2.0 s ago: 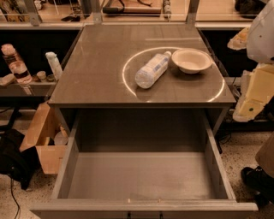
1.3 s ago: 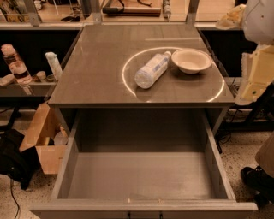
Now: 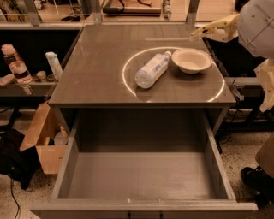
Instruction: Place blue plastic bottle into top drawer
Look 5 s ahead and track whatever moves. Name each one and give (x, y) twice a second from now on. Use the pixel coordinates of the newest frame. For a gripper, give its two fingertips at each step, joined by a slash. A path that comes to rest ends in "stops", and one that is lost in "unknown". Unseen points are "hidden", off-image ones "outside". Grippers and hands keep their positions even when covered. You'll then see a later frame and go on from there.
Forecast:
robot gripper with yellow fingers: (190, 38)/(262, 111) (186, 41)/(264, 111) (185, 36)/(261, 105) (185, 27)/(256, 97) (184, 19)/(252, 85) (182, 12)/(246, 75) (179, 9)/(238, 68) (177, 8)/(230, 63) (170, 13)/(218, 63) (159, 19)/(203, 66) (143, 21)/(186, 67)

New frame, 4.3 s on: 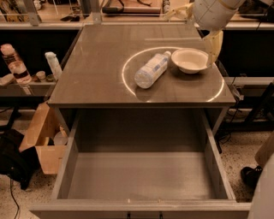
robot gripper with yellow fingers: (164, 18)/(208, 66) (149, 21)/(192, 67) (141, 22)/(184, 67) (137, 22)/(179, 66) (128, 28)/(172, 66) (125, 31)/(167, 65) (123, 32)/(165, 65) (122, 35)/(163, 67) (122, 39)/(161, 69) (124, 42)/(161, 72) (127, 45)/(162, 76)

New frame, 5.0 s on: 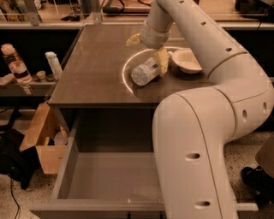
clear blue plastic bottle: (150, 69) (147, 67) (143, 62) (144, 61) (144, 60) (148, 53) (154, 49) (159, 52) (163, 56) (167, 63) (171, 73)
robot gripper with yellow fingers: (127, 45)/(162, 76) (129, 50)/(156, 74) (133, 55)/(149, 71) (134, 54)/(150, 70) (135, 53)/(150, 68) (139, 46)/(156, 62) (145, 42)/(162, 59) (149, 43)/(167, 62) (153, 46)/(171, 67) (156, 52)/(176, 73) (160, 62)/(180, 83)

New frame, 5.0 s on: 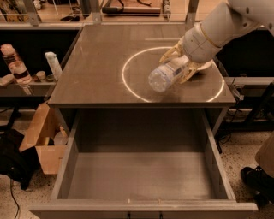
clear blue plastic bottle: (171, 73) (176, 84) (180, 94) (185, 103) (188, 111) (187, 114) (187, 118) (187, 131) (180, 140) (178, 145) (175, 150)
robot gripper with yellow fingers: (160, 62)/(180, 83) (165, 72)/(184, 94) (169, 82)/(187, 105) (174, 91)/(190, 116) (178, 98)/(194, 124) (177, 100)/(192, 127) (177, 104)/(193, 131) (179, 116)/(194, 143) (173, 127)/(188, 153) (170, 132)/(185, 157) (168, 137)/(183, 162)

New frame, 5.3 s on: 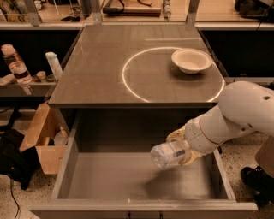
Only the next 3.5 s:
clear blue plastic bottle: (173, 153) (174, 157) (176, 161) (177, 164) stops
robot gripper with yellow fingers: (167, 140)/(181, 165) (168, 144)/(184, 169) (170, 148)/(186, 172) (171, 151)/(186, 176) (170, 154)/(184, 179) stops

